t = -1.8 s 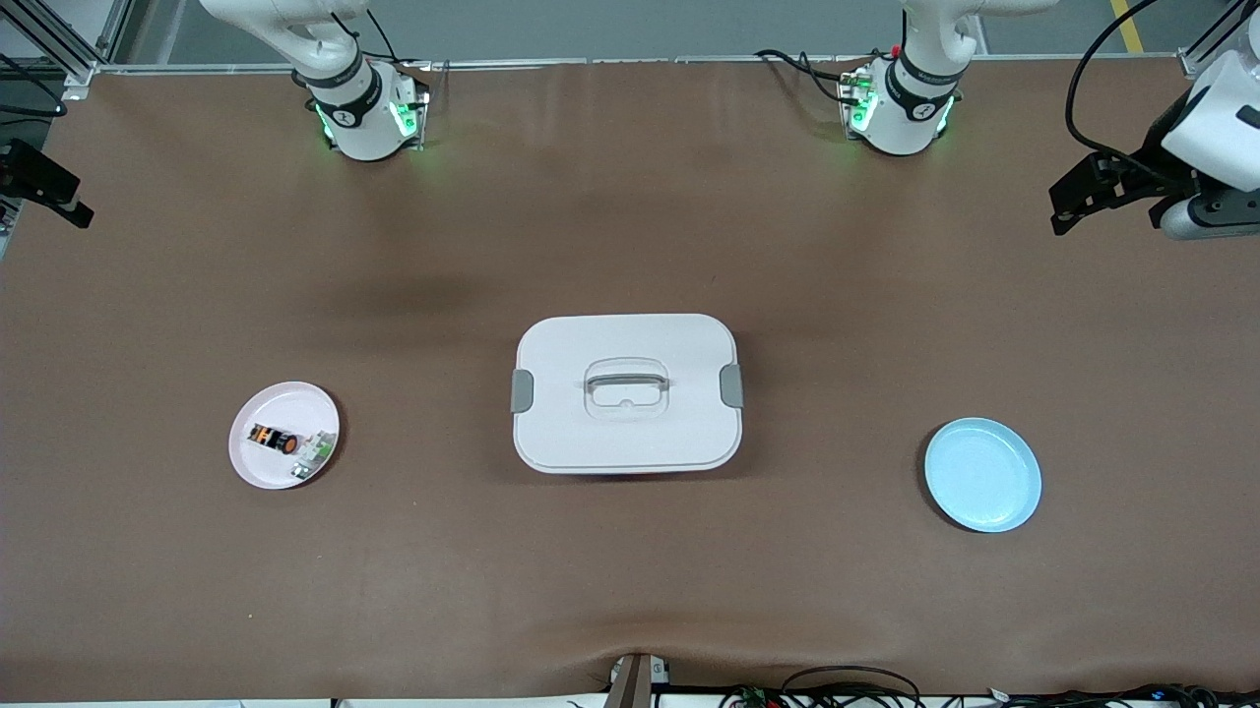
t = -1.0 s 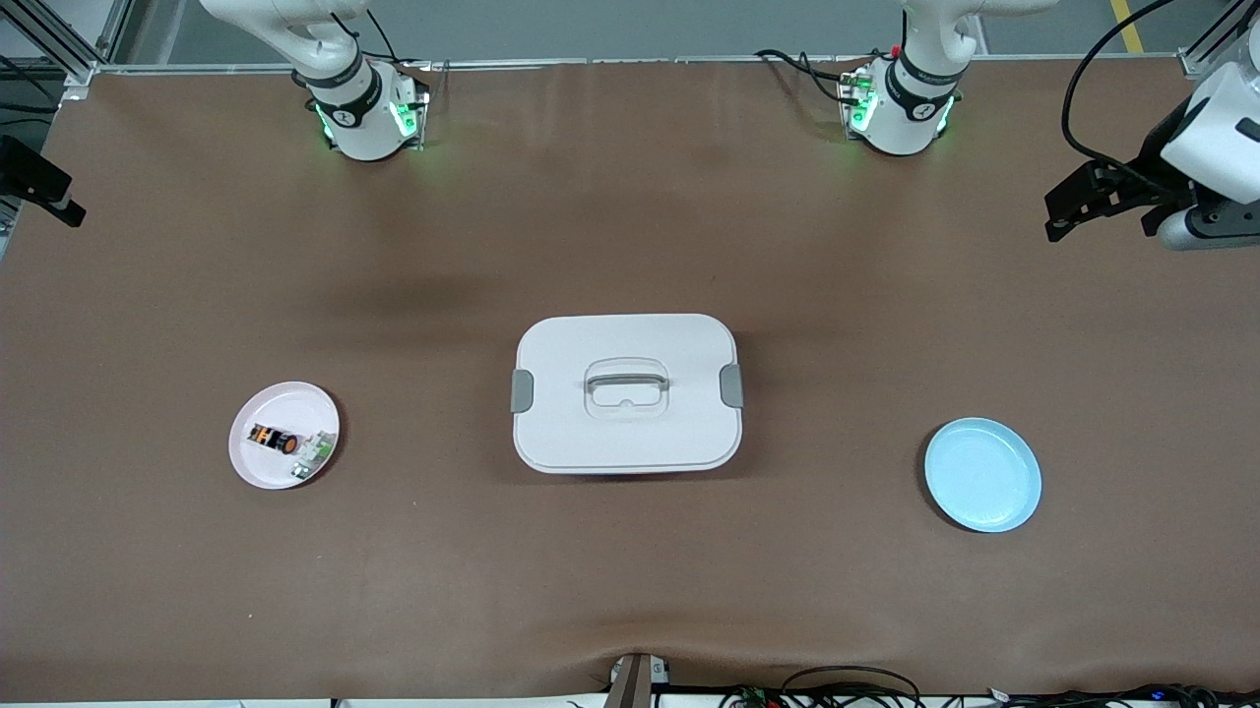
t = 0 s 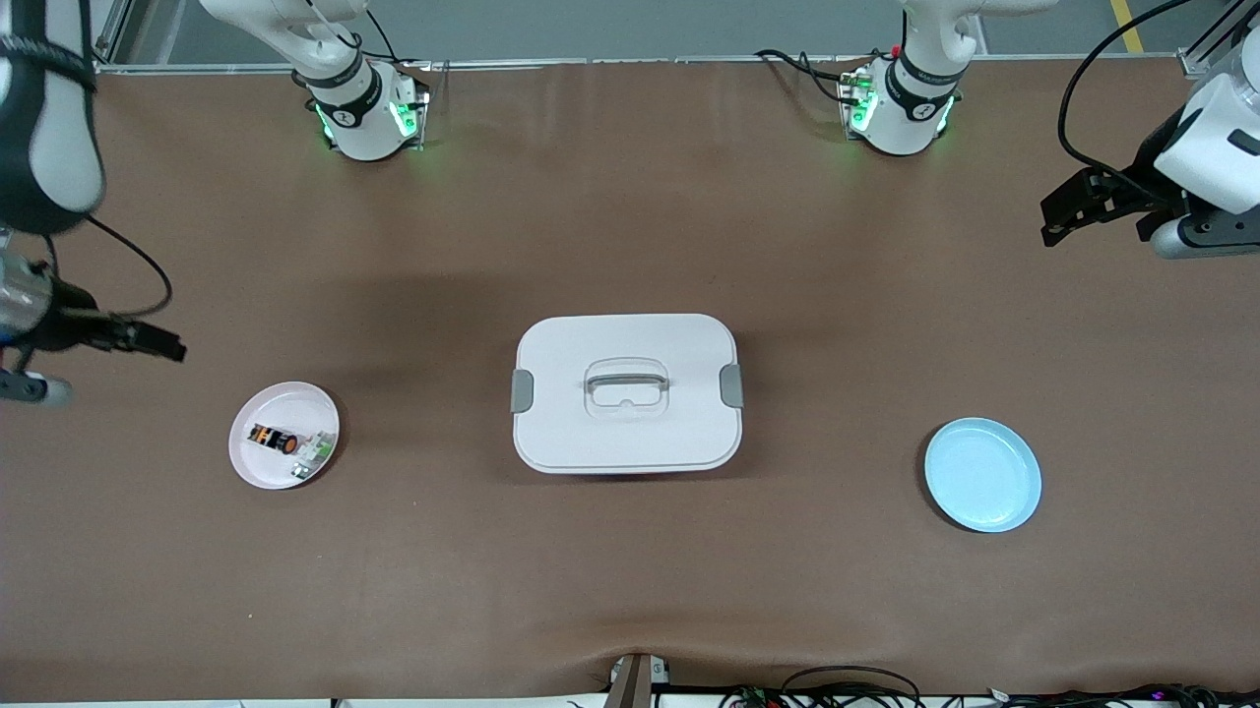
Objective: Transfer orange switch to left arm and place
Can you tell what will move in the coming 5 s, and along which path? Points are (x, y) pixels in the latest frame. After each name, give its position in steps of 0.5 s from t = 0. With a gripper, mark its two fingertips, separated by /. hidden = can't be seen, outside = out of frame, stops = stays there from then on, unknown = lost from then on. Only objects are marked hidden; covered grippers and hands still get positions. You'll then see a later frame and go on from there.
orange and black switch: (274, 439) (274, 439) (274, 439) (274, 439) (274, 439) (274, 439) (273, 438) (259, 423) (248, 407) (247, 392) (260, 397)
robot's right gripper: (112, 343)/(178, 352) (176, 403)/(229, 418) (218, 422)/(263, 439) (235, 431)/(279, 448) (245, 435)/(288, 452) (253, 427)/(296, 444) (261, 426)/(294, 439) (260, 419)/(294, 429) (221, 408)/(259, 403) (231, 402)/(272, 384) (251, 410)/(289, 373)

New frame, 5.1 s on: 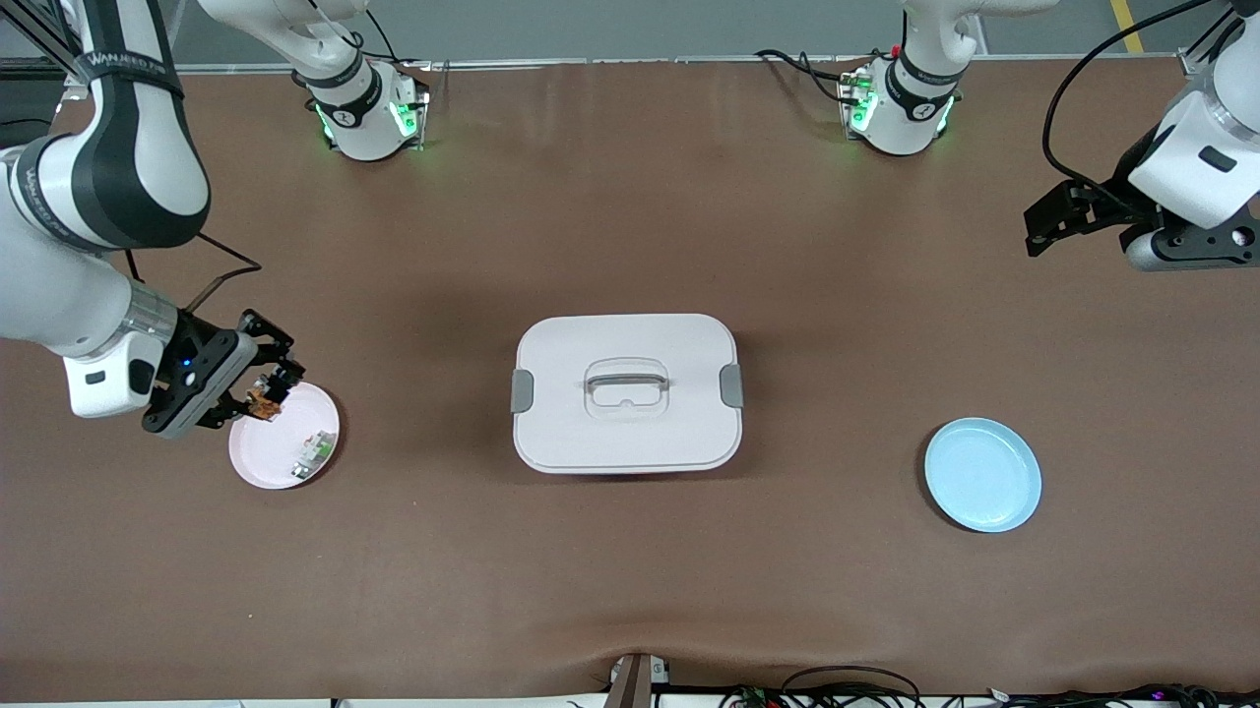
orange and black switch: (264, 399) (340, 401) (450, 372) (559, 355) (580, 335) (590, 315) (595, 305) stops
robot's left gripper: (1032, 249)/(1118, 246) (1004, 243)/(1087, 244) (934, 221)/(1003, 230) (844, 205)/(905, 223) (788, 243)/(844, 278) (737, 296)/(788, 332) (667, 299)/(717, 333) (623, 305)/(672, 328) (591, 308)/(636, 326) (578, 300)/(622, 319) (578, 301)/(618, 318)
robot's right gripper: (261, 412)/(297, 371) (338, 422)/(368, 373) (453, 403)/(475, 350) (561, 382)/(578, 329) (581, 363)/(597, 310) (586, 342)/(601, 286) (597, 335)/(612, 279) stops

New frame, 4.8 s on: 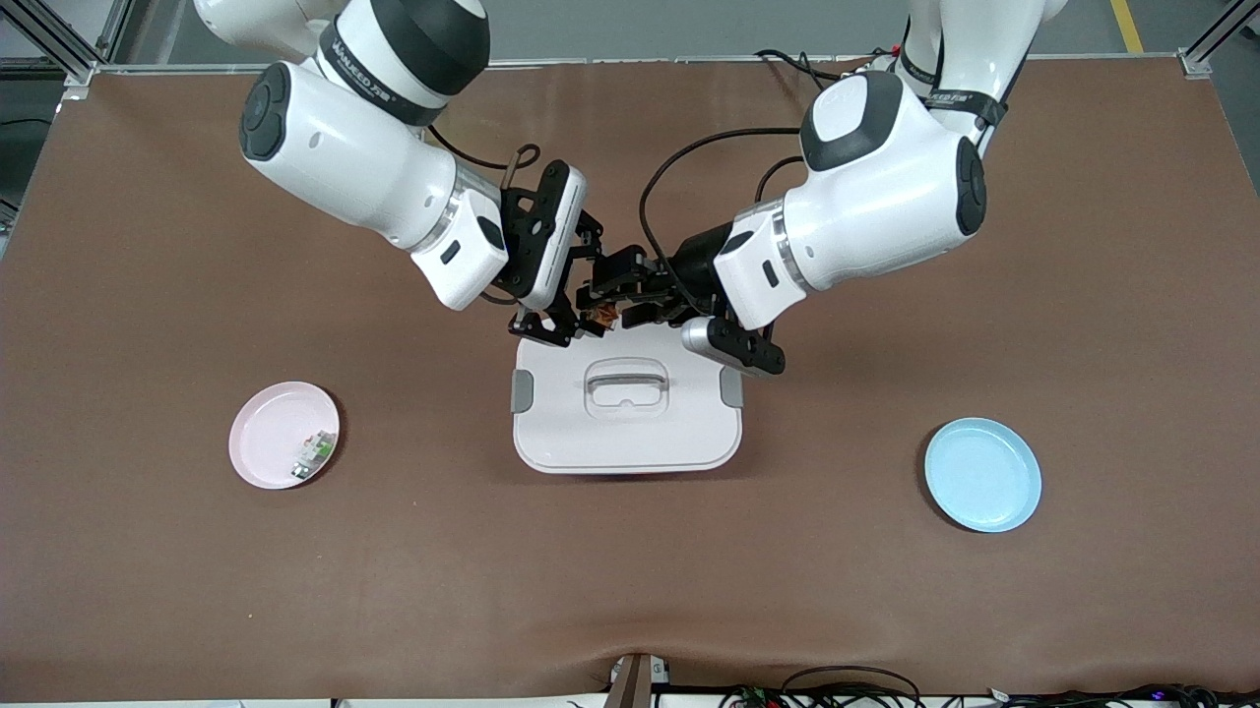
orange and black switch: (598, 303) (600, 303) (601, 303) (603, 303) (610, 305) (663, 340) (786, 391) (907, 416) (963, 424) (984, 437) (989, 450)
robot's left gripper: (578, 300)/(620, 318) (579, 302)/(613, 316) (581, 304)/(606, 314) (581, 304)/(606, 314) (584, 306)/(608, 316) (632, 344)/(658, 352) (770, 398)/(796, 401) (893, 420)/(916, 425) (946, 424)/(971, 431) (967, 437)/(991, 447) (985, 448)/(1006, 462)
robot's right gripper: (600, 332)/(616, 276) (602, 330)/(619, 273) (602, 330)/(619, 274) (601, 332)/(618, 272) (588, 341)/(611, 267) (506, 345)/(532, 271) (394, 334)/(433, 269) (258, 319)/(313, 279) (83, 301)/(153, 280) outside/(80, 286) (17, 298)/(104, 291)

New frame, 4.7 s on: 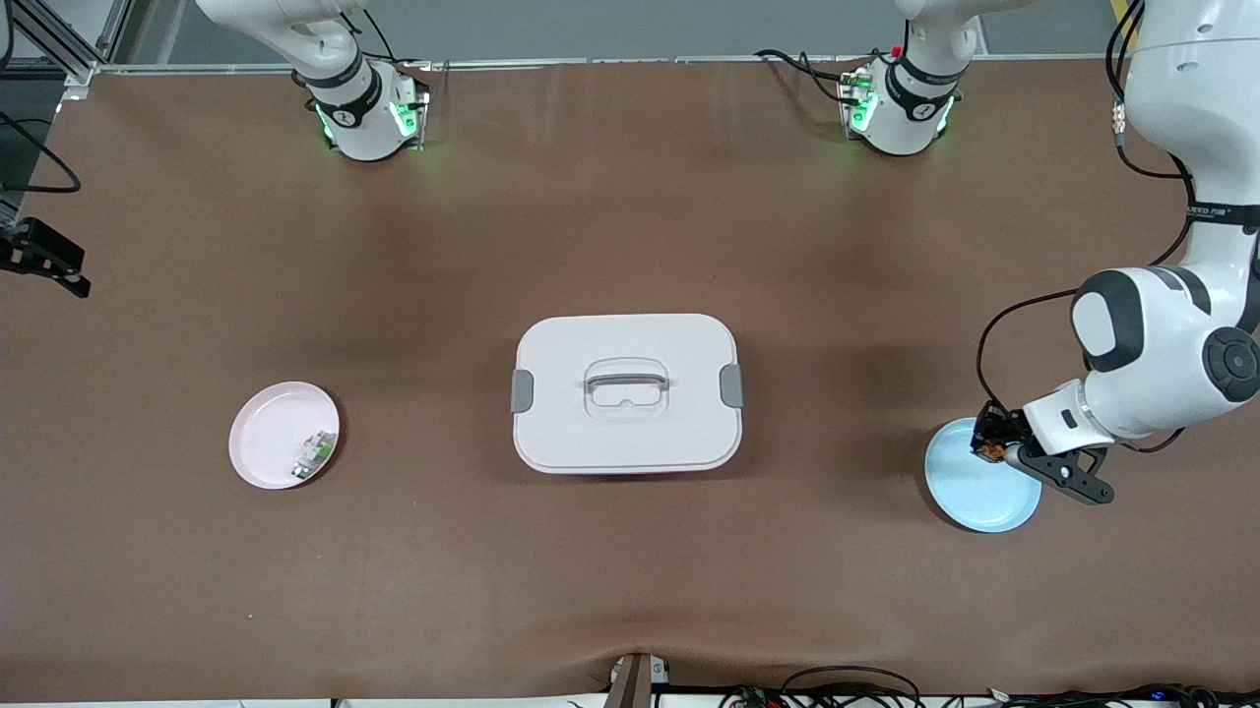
orange and black switch: (992, 444) (987, 454) (982, 463) (978, 469) stops
robot's left gripper: (975, 443)/(998, 454) (988, 451)/(1007, 467) (974, 455)/(990, 475) (966, 464)/(978, 485) (958, 463)/(975, 493) (968, 453)/(1002, 502) (987, 425)/(1031, 465) (978, 382)/(1041, 404) (1019, 350)/(1087, 344) (1098, 305)/(1182, 291) (1063, 260)/(1148, 249)
robot's right gripper: outside/(83, 291) (14, 297)/(101, 291) (12, 296)/(100, 291) (11, 296)/(98, 291) (10, 296)/(98, 292) (5, 295)/(93, 291) (31, 286)/(113, 282) outside/(82, 192) (7, 224)/(91, 227) stops

